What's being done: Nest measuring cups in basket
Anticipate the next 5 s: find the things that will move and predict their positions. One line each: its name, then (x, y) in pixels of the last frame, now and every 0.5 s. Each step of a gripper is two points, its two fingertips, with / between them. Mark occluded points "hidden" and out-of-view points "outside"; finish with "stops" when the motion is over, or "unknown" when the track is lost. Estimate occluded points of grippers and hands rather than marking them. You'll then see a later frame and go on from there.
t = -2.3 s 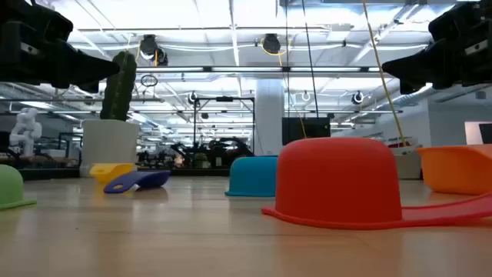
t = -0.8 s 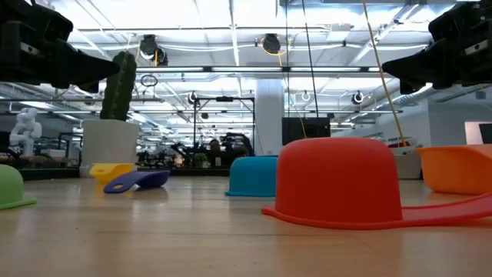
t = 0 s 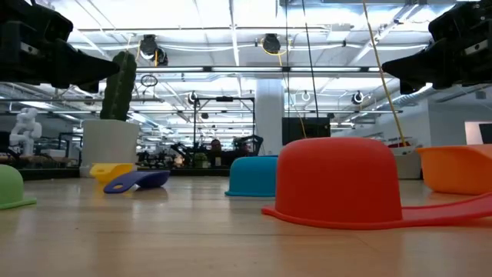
robot's right gripper: (386, 80)/(386, 80) (386, 80)/(386, 80) (385, 69)/(385, 69) outside (340, 8)/(340, 8) (319, 69)/(319, 72) (314, 112)/(314, 113) (315, 144)/(316, 146) (318, 167)/(318, 165) (326, 174)/(325, 172) (325, 172)/(325, 171)

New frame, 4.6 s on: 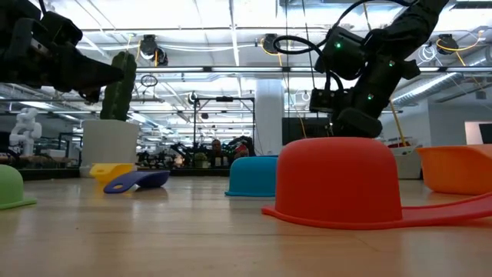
blue measuring cup: hidden (296, 168) (307, 148) (337, 113) (395, 93) (441, 96) (466, 124) (446, 133) (414, 137) (404, 142) (388, 152)
orange measuring cup: (464, 169) (464, 169) (464, 169) (464, 169) (464, 169) (464, 169) (467, 169) (446, 168) (420, 168) (404, 168) (384, 165)
robot's left gripper: (124, 75)/(123, 74) (125, 71)/(123, 69) (125, 70)/(123, 68) (120, 65)/(118, 64) (115, 51)/(112, 49) (111, 45)/(108, 42) (111, 45)/(108, 43) (112, 45)/(108, 43) (115, 48)/(113, 46) stops
robot's right gripper: (325, 173)/(325, 172) (324, 168)/(324, 168) (341, 145)/(342, 148) (390, 101)/(392, 112) (471, 53)/(469, 70) outside outside outside (468, 118)/(473, 118) (453, 125)/(462, 124) (433, 143)/(438, 142)

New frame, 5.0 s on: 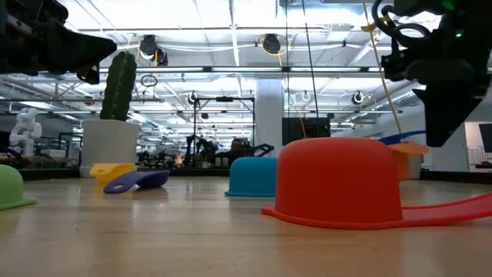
blue measuring cup: (387, 152) (384, 159) stops
robot's right gripper: (431, 143)/(435, 142) (430, 145)/(437, 144) (434, 146)/(455, 147) (396, 135)/(418, 143) (342, 125)/(360, 142) (390, 161)/(405, 165) (416, 134)/(423, 143) (430, 121)/(441, 120) (432, 151)/(437, 147) (428, 154)/(431, 154) (433, 139)/(439, 140)

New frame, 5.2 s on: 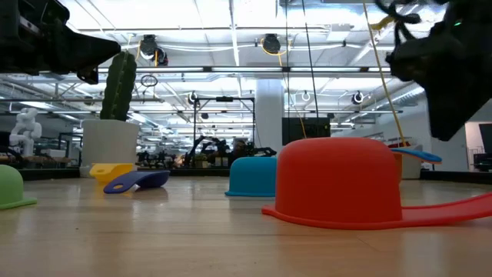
robot's left gripper: (120, 48)/(118, 46) (120, 44)/(118, 42) (120, 41)/(118, 39) (134, 44)/(133, 42) (169, 50)/(168, 48) (176, 29)/(173, 26) (197, 32)/(195, 28) (220, 29)/(218, 24) (219, 30)/(218, 26) (219, 31)/(218, 27) (218, 37)/(216, 33)
robot's right gripper: (437, 135)/(444, 137) (427, 127)/(434, 130) (410, 124)/(430, 132) (374, 104)/(380, 106) (356, 61)/(344, 73) (427, 49)/(394, 79) outside/(457, 124) outside/(448, 130) outside/(454, 152) outside/(480, 181) outside/(465, 202)

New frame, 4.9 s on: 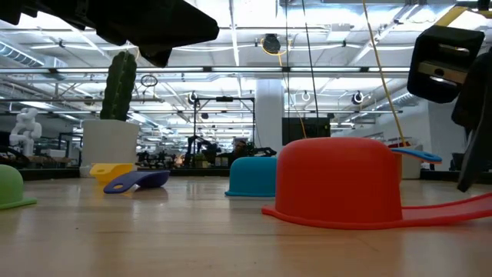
red measuring cup: (355, 189) (355, 189) (348, 184) (341, 180) (333, 172) (336, 152) (339, 147) (336, 150) (333, 151) (330, 153) (323, 150)
robot's left gripper: (219, 33)/(217, 30) (218, 37)/(216, 33) (218, 35)/(217, 31) (219, 34)/(217, 31) (221, 28)/(219, 24) (221, 27)/(219, 23) outside outside (362, 98)/(385, 102) (354, 133)/(363, 144) (358, 142)/(359, 143)
robot's right gripper: outside/(460, 208) outside/(481, 192) outside/(476, 204) outside (485, 189)/(485, 189) (469, 106)/(469, 106) (448, 82)/(448, 82) (427, 97)/(427, 97) (426, 104)/(426, 104) (409, 97)/(409, 97) (409, 89)/(409, 89)

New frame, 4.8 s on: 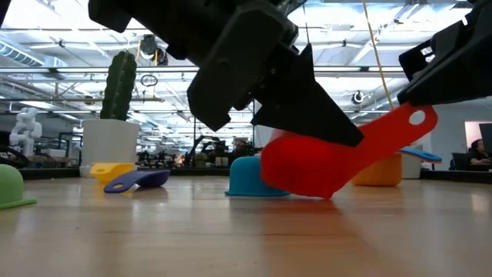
red measuring cup: (330, 156) (314, 142) (317, 142) (321, 138) (326, 142) (332, 89) (338, 37) (348, 73) (351, 92) (352, 106) (355, 114)
robot's left gripper: (358, 142)/(359, 143) (346, 115)/(346, 116) (351, 113)/(351, 113) (357, 107)/(358, 107) (361, 98)/(369, 97) (282, 2)/outside (265, 22)/(267, 21) (263, 20)/(265, 17) (247, 6)/(248, 2) stops
robot's right gripper: (409, 91)/(409, 91) (410, 47)/(399, 56) (418, 75)/(393, 94) (415, 73)/(398, 84) (409, 80)/(409, 80) (379, 37)/(379, 37) (372, 7)/(372, 7) (380, 54)/(380, 54) (378, 63)/(378, 63) (380, 81)/(380, 81) (382, 81)/(382, 81)

